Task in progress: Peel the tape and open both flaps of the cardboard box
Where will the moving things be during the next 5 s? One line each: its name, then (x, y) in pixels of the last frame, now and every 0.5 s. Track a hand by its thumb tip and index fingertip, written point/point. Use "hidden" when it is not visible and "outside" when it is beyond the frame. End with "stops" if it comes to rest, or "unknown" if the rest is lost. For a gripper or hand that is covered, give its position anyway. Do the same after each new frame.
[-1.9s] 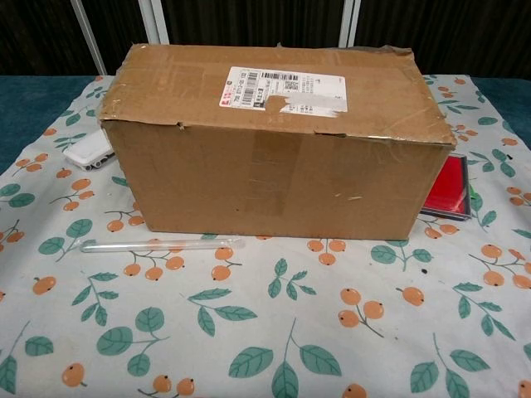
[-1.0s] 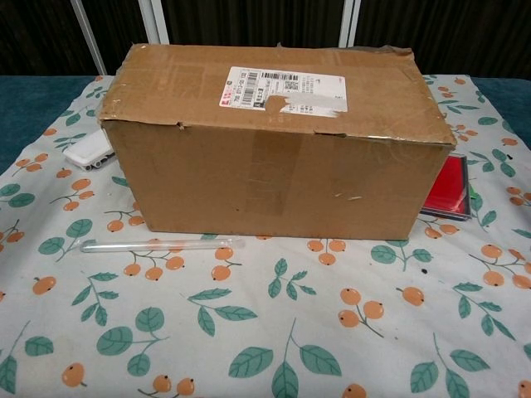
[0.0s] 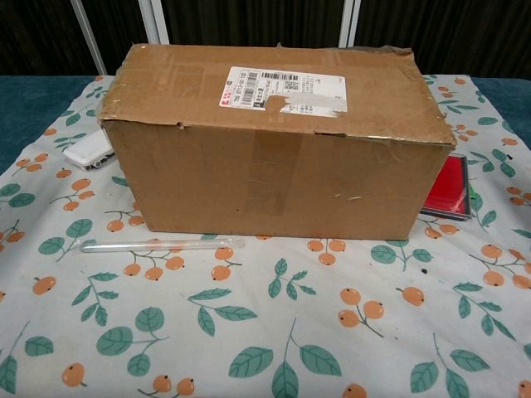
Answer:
brown cardboard box: (277, 139) (277, 139) (277, 139) (277, 139) (277, 137) (277, 123) (279, 115) (280, 112) (282, 108) (284, 106) (283, 102)
right robot hand: outside outside (353, 33)/(341, 22) (362, 48)/(347, 46) (352, 50)/(333, 46) (332, 25)/(321, 20) outside outside outside outside outside

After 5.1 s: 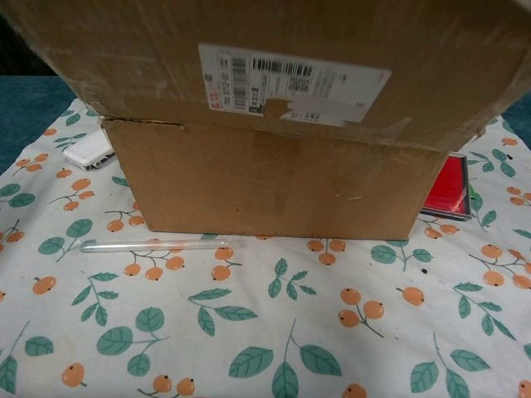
brown cardboard box: (283, 101) (275, 158) (275, 158) (275, 158) (275, 158) (275, 157) (275, 153) (277, 137) (276, 133) (275, 151) (275, 155)
left robot hand: outside outside outside outside (33, 66)/(77, 86) (129, 66)/(175, 96) (151, 44)/(191, 69) outside outside outside (120, 2)/(146, 7)

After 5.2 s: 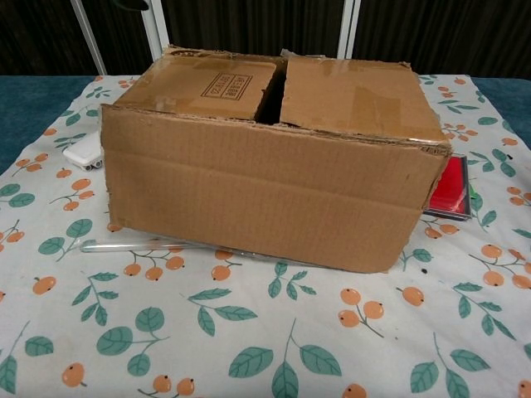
brown cardboard box: (275, 155) (275, 155) (275, 155) (275, 155) (275, 155) (275, 155) (278, 154) (283, 152) (286, 148) (288, 147) (291, 146)
right robot hand: outside outside outside outside (305, 29)/(287, 46) (289, 65)/(270, 85) (297, 78)/(277, 98) (308, 70)/(289, 88) (324, 33)/(311, 47) outside outside

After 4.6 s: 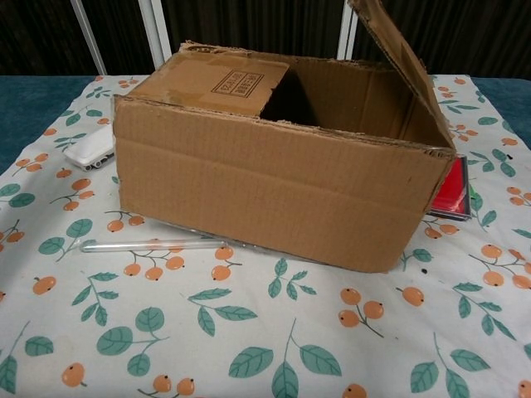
brown cardboard box: (289, 147) (291, 145) (295, 143) (299, 139) (304, 137) (312, 135) (314, 141) (307, 144) stops
left robot hand: outside outside outside outside outside outside outside outside outside (183, 5)/(247, 10) (240, 32)/(277, 53)

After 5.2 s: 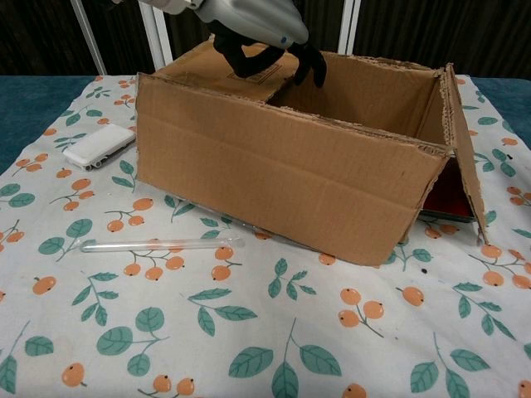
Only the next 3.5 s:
brown cardboard box: (307, 144) (305, 144) (300, 144) (298, 140) (291, 137) (285, 137) (294, 142) (298, 144)
left robot hand: (279, 50)/(297, 82) (294, 87)/(286, 111) (300, 55)/(285, 87) (245, 0)/(261, 18) outside outside outside outside

